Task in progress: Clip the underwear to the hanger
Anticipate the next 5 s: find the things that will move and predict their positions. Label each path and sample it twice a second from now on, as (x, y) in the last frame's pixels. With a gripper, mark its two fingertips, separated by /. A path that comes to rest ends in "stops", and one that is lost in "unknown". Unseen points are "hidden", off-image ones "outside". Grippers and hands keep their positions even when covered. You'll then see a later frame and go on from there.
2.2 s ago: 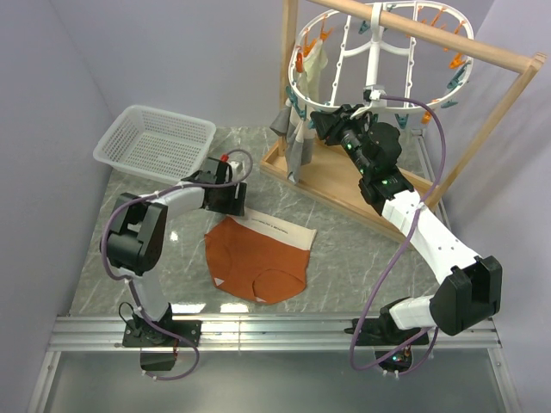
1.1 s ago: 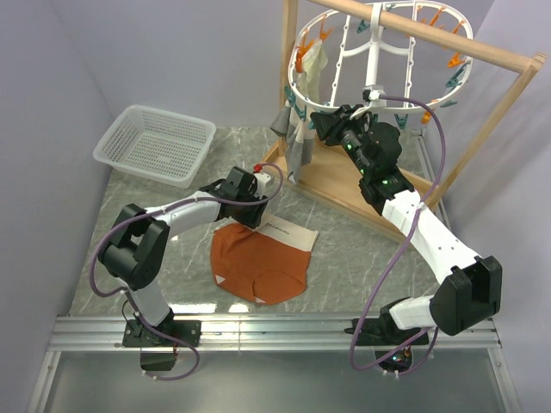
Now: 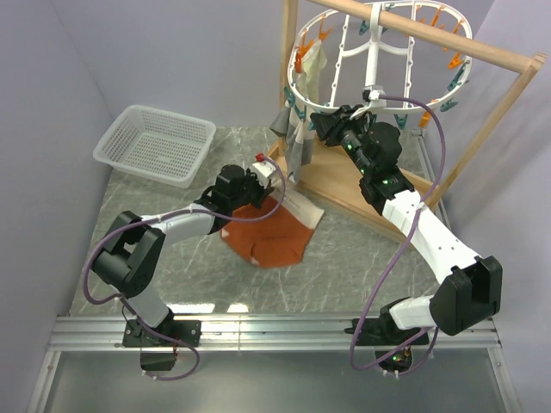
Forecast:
orange underwear with cream waistband: (273, 227) (299, 200) (307, 179) (305, 174) (305, 171) (306, 170) stops
robot's left gripper: (273, 189)/(273, 189) (295, 166)/(295, 166) (305, 145)/(305, 145) (305, 144)/(305, 144) (308, 140)/(308, 140) (308, 140)/(308, 140) (309, 136)/(309, 136) (311, 135)/(311, 135) (312, 138)/(312, 138) stops

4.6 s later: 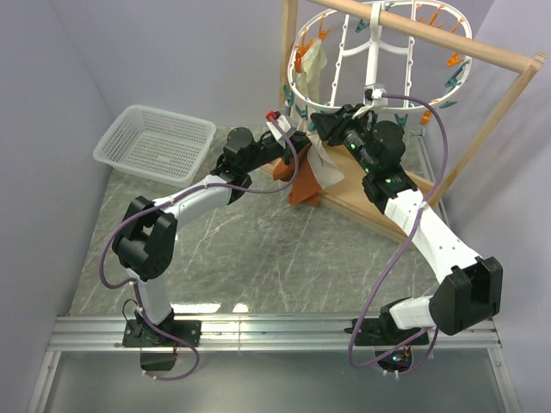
orange underwear with cream waistband: (309, 169) (310, 169) (310, 169) (312, 168) (313, 166) (313, 165) (314, 164) (315, 164) (316, 166) (314, 179) (311, 181)
robot's left gripper: (314, 137)/(314, 137) (315, 138)/(315, 138) (315, 138)/(315, 138) (316, 134)/(316, 134) (317, 132)/(317, 132) (317, 130)/(317, 130) (318, 128)/(318, 128) (319, 128)/(319, 128) (315, 126)/(319, 132) (300, 140)/(308, 154) (286, 156)/(295, 173)
robot's right gripper: (312, 114)/(317, 114) (312, 115)/(317, 114) (312, 114)/(317, 114) (312, 114)/(316, 114) (312, 114)/(316, 113) (311, 112)/(316, 111) (309, 111)/(317, 110) (306, 111)/(319, 109) (304, 114)/(321, 112) (304, 127)/(323, 124) (303, 143)/(321, 136)

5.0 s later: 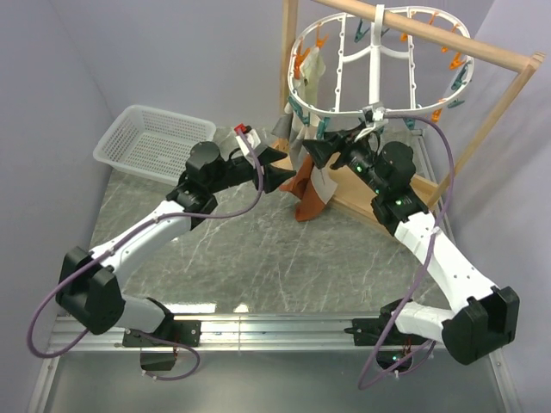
robot's left gripper: (287, 156)/(296, 172) (289, 172)/(297, 194) (297, 170)/(305, 187) (334, 159)/(340, 172) (363, 136)/(373, 150) (367, 119)/(382, 130) (367, 118)/(375, 123) (365, 122)/(368, 124) stops
robot's right gripper: (303, 141)/(321, 135) (314, 201)/(331, 187) (335, 202)/(354, 193) (376, 177)/(394, 174) (375, 164)/(393, 156) (375, 161)/(393, 153) (374, 156)/(392, 147) (375, 141)/(393, 133) (369, 133)/(382, 128) (366, 121)/(377, 117) (369, 114)/(375, 112)

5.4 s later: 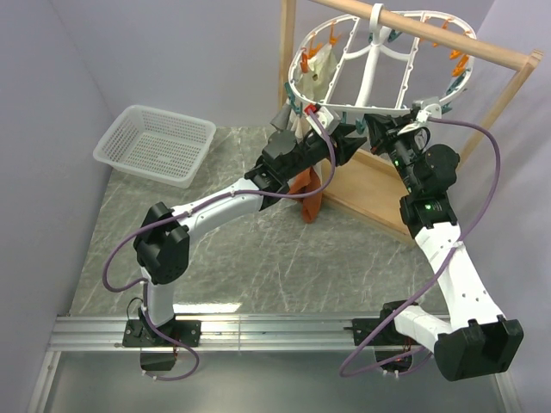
white round clip hanger: (381, 63) (377, 64) (377, 65) (373, 60) stops
robot's left gripper: (357, 128)/(366, 138) (355, 126)/(365, 137) (356, 126)/(359, 129) (353, 124)/(355, 127) (352, 123)/(354, 126) (352, 123)/(354, 126) (352, 124)/(354, 127) (336, 140)/(346, 157) (347, 114)/(356, 126) (353, 118)/(356, 121) (346, 123)/(356, 134)
robot's right gripper: (367, 113)/(367, 113) (365, 113)/(365, 113) (356, 117)/(370, 113) (350, 120)/(369, 112) (344, 116)/(361, 109) (344, 110)/(356, 107) (346, 109)/(354, 107) (349, 108)/(355, 107) (347, 109)/(353, 107) (344, 110)/(354, 107) (349, 108)/(349, 108)

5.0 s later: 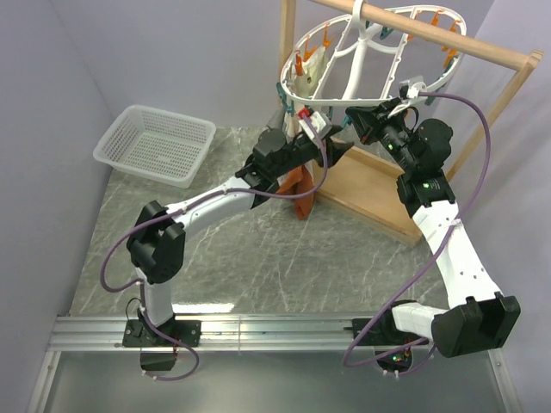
orange underwear with cream waistband: (300, 172) (300, 170) (297, 167) (296, 165) (290, 159) (286, 160) (283, 166) (280, 165) (284, 165) (295, 166) (298, 166)
robot's left gripper: (343, 128)/(353, 143) (319, 175)/(322, 198) (332, 204)/(332, 226) (325, 185)/(326, 211) (303, 171)/(304, 194) (301, 185)/(301, 185) (292, 193)/(292, 193) (278, 177)/(278, 177) (276, 178)/(278, 184) (275, 173)/(278, 187) (293, 195)/(298, 218)
robot's right gripper: (349, 108)/(349, 108) (350, 108)/(351, 108) (348, 107)/(351, 106) (345, 106)/(347, 105) (340, 104)/(343, 103) stops

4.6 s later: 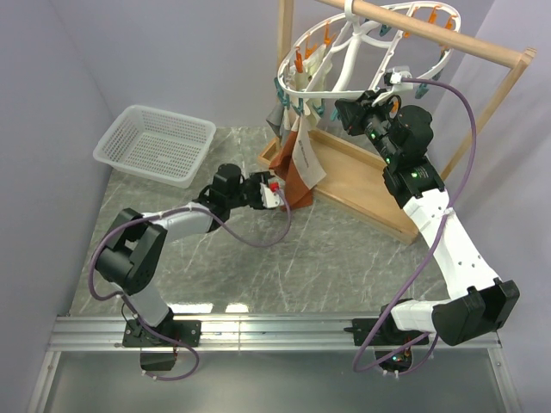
orange underwear with cream waistband: (298, 166) (298, 166) (297, 166) (294, 166) (288, 164) (293, 161) (300, 162) (299, 162) (302, 155) (304, 152) (307, 151)
robot's left gripper: (275, 177)/(278, 195) (301, 193)/(307, 217) (312, 172)/(324, 191) (310, 167)/(320, 184) (302, 165)/(307, 173) (313, 169)/(313, 169) (293, 169)/(293, 169) (304, 151)/(304, 151) (308, 131)/(308, 131) (312, 128)/(312, 128) (314, 122)/(314, 122)

